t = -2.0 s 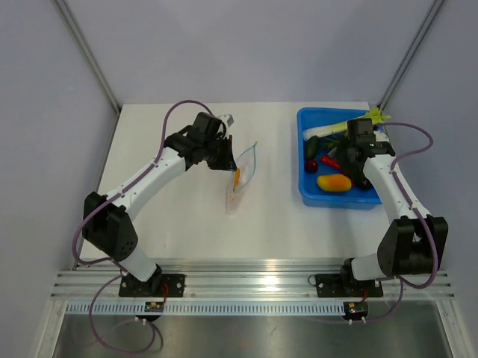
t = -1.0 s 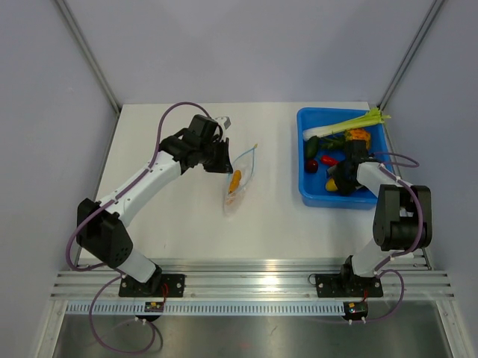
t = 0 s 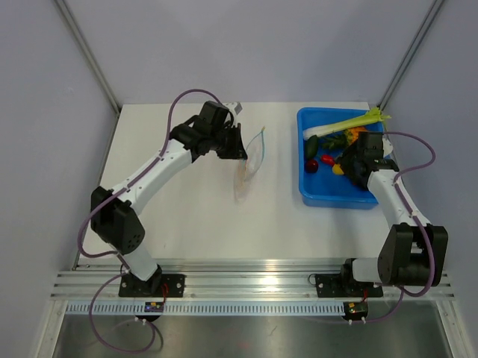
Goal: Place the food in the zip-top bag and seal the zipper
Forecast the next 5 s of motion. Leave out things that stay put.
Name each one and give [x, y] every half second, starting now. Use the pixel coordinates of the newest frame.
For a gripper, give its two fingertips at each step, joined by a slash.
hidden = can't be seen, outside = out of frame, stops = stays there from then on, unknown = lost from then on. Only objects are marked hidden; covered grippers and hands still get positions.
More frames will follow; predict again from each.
clear zip-top bag: [249, 163] [279, 175] [282, 187] [278, 185] [281, 180] [284, 178] [287, 177] [287, 177] [287, 177] [287, 176] [273, 170]
yellow-orange mango: [347, 167] [335, 150] [309, 149] [299, 164] [300, 167] [299, 168] [298, 168] [298, 168] [295, 168] [288, 170] [269, 168]
orange-brown food piece: [242, 176] [275, 182] [281, 189] [274, 185] [274, 182] [276, 182] [279, 186] [280, 186] [279, 186] [282, 190] [270, 187]
robot's left gripper: [247, 157]/[247, 157] [273, 166]/[273, 166] [285, 167]/[285, 167] [288, 166]/[288, 166] [292, 164]/[292, 164] [293, 164]/[293, 164] [291, 164]/[291, 164] [292, 164]/[292, 164] [292, 164]/[292, 164] [281, 164]/[281, 164] [263, 159]/[263, 159]
robot's right gripper: [336, 161]/[346, 172] [329, 152]/[340, 162] [304, 152]/[314, 160] [289, 168]/[300, 176] [290, 173]/[301, 181] [290, 172]/[306, 182] [301, 164]/[313, 171] [311, 168]/[320, 175] [305, 176]/[311, 180] [306, 176]/[306, 176] [290, 165]/[290, 165]

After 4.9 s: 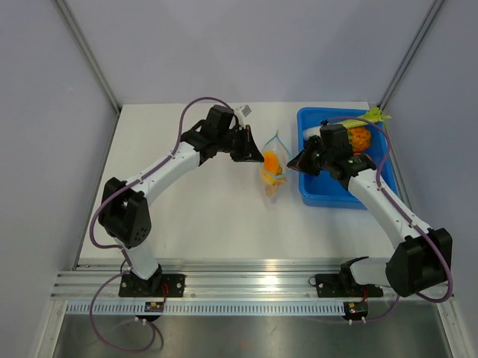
clear zip-top bag: [274, 169] [262, 177] [262, 178] [261, 178] [261, 179] [259, 180] [259, 180] [258, 180] [277, 178] stops
yellow-orange mango: [271, 168] [258, 173] [257, 175] [257, 176] [258, 175] [256, 177] [257, 175] [257, 176] [273, 176] stops
red chili pepper: hidden hidden [339, 166] [339, 166] [341, 168] [343, 168] [334, 173] [330, 175] [335, 168] [331, 161] [308, 174]
orange-brown food piece: [272, 186] [253, 192] [254, 194] [252, 195] [252, 193] [250, 195] [251, 193] [250, 194] [268, 194] stops
robot's left gripper: [263, 159]/[263, 159] [259, 162]/[259, 162] [259, 164]/[259, 164] [257, 166]/[257, 166] [257, 164]/[257, 164] [255, 165]/[255, 165] [255, 163]/[255, 163] [255, 165]/[255, 165] [271, 160]/[271, 160] [278, 162]/[278, 162] [279, 166]/[279, 166]
robot's right gripper: [290, 165]/[290, 165] [290, 163]/[301, 168] [318, 157]/[335, 168] [321, 158]/[339, 163] [324, 163]/[342, 162] [326, 168]/[343, 163] [325, 165]/[341, 160] [328, 164]/[330, 163] [338, 155]/[343, 155] [342, 144]/[347, 147] [322, 159]/[327, 161]

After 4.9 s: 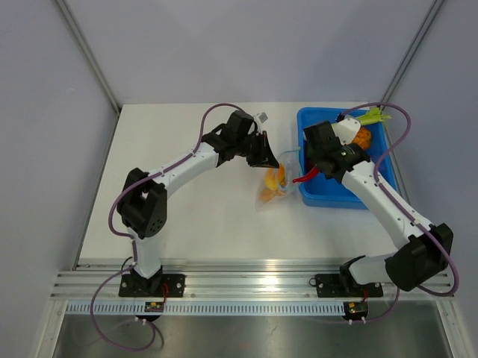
clear zip-top bag: [278, 179] [278, 180] [274, 181] [273, 184] [277, 184] [277, 183] [276, 183] [276, 182] [272, 180] [270, 179] [267, 178]
red chili pepper: [310, 174] [296, 177] [286, 185] [280, 192] [279, 191] [279, 190] [279, 190] [278, 190] [274, 189] [270, 189] [266, 189]
orange-brown food piece: [270, 194] [270, 194] [266, 192] [265, 195] [268, 195] [267, 196] [267, 196] [267, 196] [263, 196] [262, 195] [260, 194]
robot's left gripper: [279, 165]/[279, 165] [279, 166]/[279, 166] [279, 166]/[279, 166] [280, 167]/[280, 167] [281, 169]/[281, 169] [280, 170]/[280, 170] [280, 170]/[280, 170] [279, 170]/[279, 170] [263, 163]/[269, 163] [241, 152]/[257, 158] [256, 167]/[269, 177]
robot's right gripper: [322, 157]/[327, 160] [309, 160]/[314, 162] [294, 169]/[299, 171] [287, 174]/[295, 177] [292, 163]/[304, 168] [298, 177]/[307, 179] [296, 172]/[305, 176] [294, 178]/[298, 179] [286, 174]/[286, 174] [275, 168]/[275, 168] [274, 168]/[274, 168]

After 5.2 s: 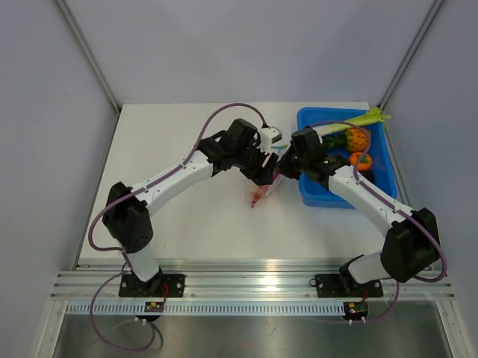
clear zip-top bag: [266, 177] [263, 180] [257, 186] [250, 188] [249, 188] [248, 189] [247, 189] [246, 189] [247, 187] [247, 190] [249, 193]
yellow-orange mango: [265, 176] [263, 178] [258, 183] [254, 186] [253, 185] [252, 185] [251, 185] [251, 185] [252, 184] [255, 189] [258, 192]
red chili pepper: [264, 189] [260, 192] [254, 196] [245, 197] [244, 196] [243, 196] [242, 196] [242, 195] [243, 194] [245, 195] [247, 198]
orange-brown food piece: [259, 194] [258, 196] [256, 200] [252, 203] [252, 202] [251, 202] [250, 203] [250, 202] [251, 200] [254, 202] [257, 205]
robot's left gripper: [261, 172]/[273, 182] [264, 182]/[264, 182] [257, 187]/[257, 187] [240, 189]/[240, 189] [236, 187]/[236, 187] [235, 188]/[235, 188] [234, 188]/[234, 188] [232, 187]/[232, 188] [240, 167]/[243, 176] [265, 167]/[266, 176] [273, 174]/[273, 183]
robot's right gripper: [274, 168]/[274, 168] [274, 156]/[287, 164] [278, 160]/[295, 157] [281, 173]/[295, 164] [279, 186]/[291, 173] [272, 186]/[283, 171] [268, 179]/[272, 172] [268, 177]/[268, 177] [267, 176]/[267, 176] [267, 179]/[267, 179] [268, 181]/[268, 181]

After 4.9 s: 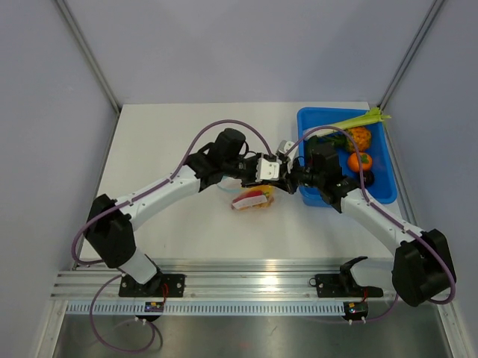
clear zip-top bag: [249, 192] [249, 193] [249, 194] [249, 195] [247, 194] [247, 194] [247, 195] [247, 196] [248, 197] [249, 198] [251, 203]
yellow-orange mango: [258, 192] [258, 193] [258, 193] [257, 193] [256, 193] [258, 195] [258, 197] [258, 197] [258, 198] [261, 200] [261, 201]
red chili pepper: [247, 198] [246, 200] [246, 199] [245, 198] [243, 198] [245, 200] [244, 202] [244, 202] [245, 203] [247, 205] [249, 209]
orange-brown food piece: [257, 204] [256, 207] [256, 208] [256, 208] [254, 207] [256, 210] [255, 211] [256, 212] [256, 213] [259, 214] [260, 218]
robot's left gripper: [272, 173]/[272, 183] [272, 175]/[271, 184] [266, 184]/[266, 184] [264, 186]/[264, 186] [262, 183]/[262, 186] [273, 174]/[272, 183] [275, 184]/[274, 191] [275, 189]/[275, 190] [275, 190]/[275, 190] [275, 190]/[275, 190] [264, 193]/[264, 193]
robot's right gripper: [268, 180]/[268, 180] [270, 184]/[270, 184] [271, 187]/[271, 187] [273, 186]/[274, 184] [272, 186]/[273, 186] [273, 188]/[274, 187] [273, 189]/[273, 189] stops

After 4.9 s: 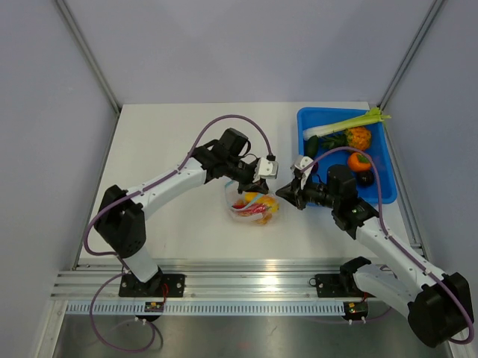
clear zip-top bag: [251, 203] [248, 203] [241, 201] [239, 200] [239, 200] [239, 199] [238, 197] [238, 197] [241, 198] [244, 199] [249, 198]
yellow-orange mango: [261, 201] [259, 202] [252, 199] [249, 198] [251, 198] [250, 198] [251, 198] [250, 197] [253, 196] stops
red chili pepper: [249, 209] [248, 210] [242, 209] [240, 208] [240, 208] [239, 207] [238, 205] [239, 204] [243, 204] [246, 204] [246, 199]
orange-brown food piece: [260, 218] [257, 218] [253, 215] [252, 215] [252, 215] [252, 215] [250, 213] [249, 212] [253, 212] [255, 212] [252, 210]
robot's left gripper: [268, 192]/[268, 192] [259, 194]/[259, 194] [261, 191]/[261, 192] [262, 190]/[262, 191] [262, 191]/[262, 191] [262, 190]/[262, 191] [263, 187]/[263, 191] [263, 189]/[263, 189] [264, 188]/[264, 188] [252, 189]/[252, 189] [230, 181]/[230, 181]
robot's right gripper: [276, 192]/[276, 192] [275, 192]/[277, 188] [270, 196]/[274, 188] [264, 199]/[266, 194] [261, 195]/[261, 194] [260, 193]/[260, 193] [260, 190]/[260, 190] [261, 190]/[261, 190] [266, 188]/[266, 188] [269, 187]/[269, 187] [271, 184]/[271, 184]

